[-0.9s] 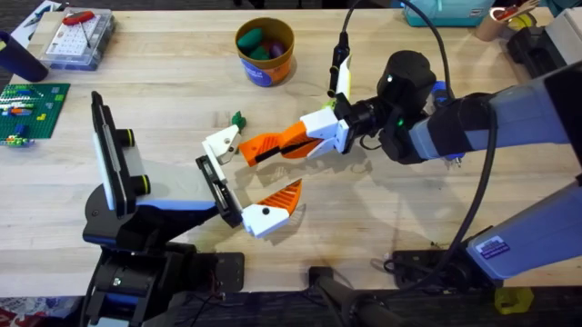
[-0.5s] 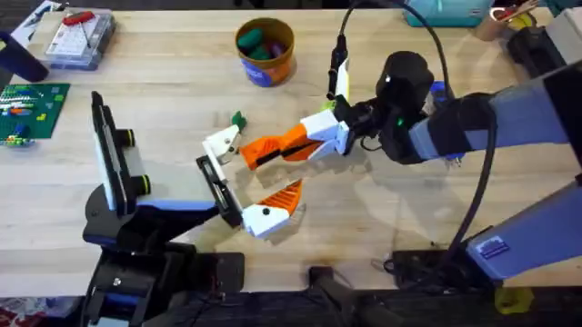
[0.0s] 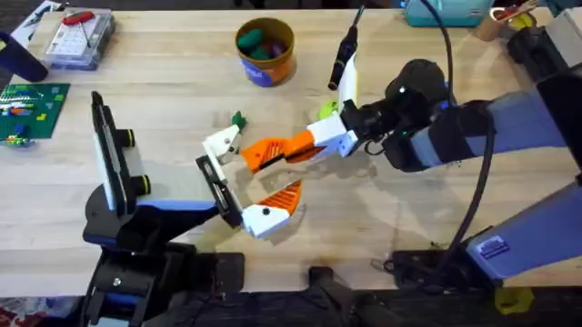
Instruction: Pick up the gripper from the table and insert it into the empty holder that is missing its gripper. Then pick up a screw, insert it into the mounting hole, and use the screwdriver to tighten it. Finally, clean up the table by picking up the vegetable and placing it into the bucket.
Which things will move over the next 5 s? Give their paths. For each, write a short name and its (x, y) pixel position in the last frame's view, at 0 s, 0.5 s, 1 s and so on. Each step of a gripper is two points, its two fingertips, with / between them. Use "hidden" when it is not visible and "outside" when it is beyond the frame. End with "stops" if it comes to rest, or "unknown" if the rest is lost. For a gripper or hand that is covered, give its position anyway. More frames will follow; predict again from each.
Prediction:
orange gripper finger: (265, 153) (260, 146) (259, 144) (257, 145) (256, 145) (255, 144) (254, 145) (252, 145) (248, 143) (244, 141) (242, 141)
left gripper: (239, 132)/(302, 179) (239, 132)/(302, 179) (239, 132)/(302, 179) (239, 132)/(302, 179) (239, 132)/(302, 179) (239, 132)/(302, 179) (239, 132)/(302, 179) (239, 132)/(302, 178) (239, 131)/(301, 177) (238, 131)/(301, 176) (251, 131)/(300, 175)
right gripper: (282, 153)/(286, 159) (278, 145)/(282, 151) (276, 142)/(281, 149) (275, 143)/(280, 151) (275, 143)/(279, 150) (274, 143)/(278, 150) (272, 143)/(276, 150) (268, 143)/(272, 150) (262, 140)/(267, 147) (257, 138)/(261, 145) (253, 137)/(257, 144)

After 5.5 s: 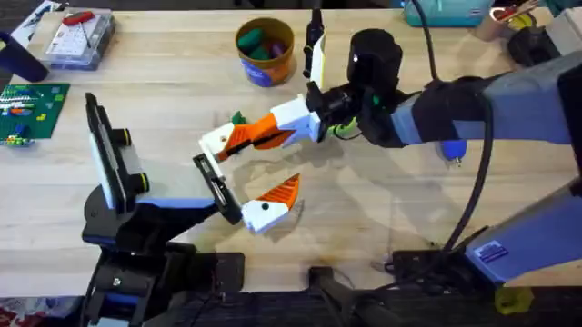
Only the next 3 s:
right gripper: (249, 137)/(254, 144) (245, 136)/(253, 147) (241, 134)/(252, 150) (243, 127)/(256, 148) (268, 101)/(274, 129) (296, 82)/(308, 109) (326, 66)/(352, 88)

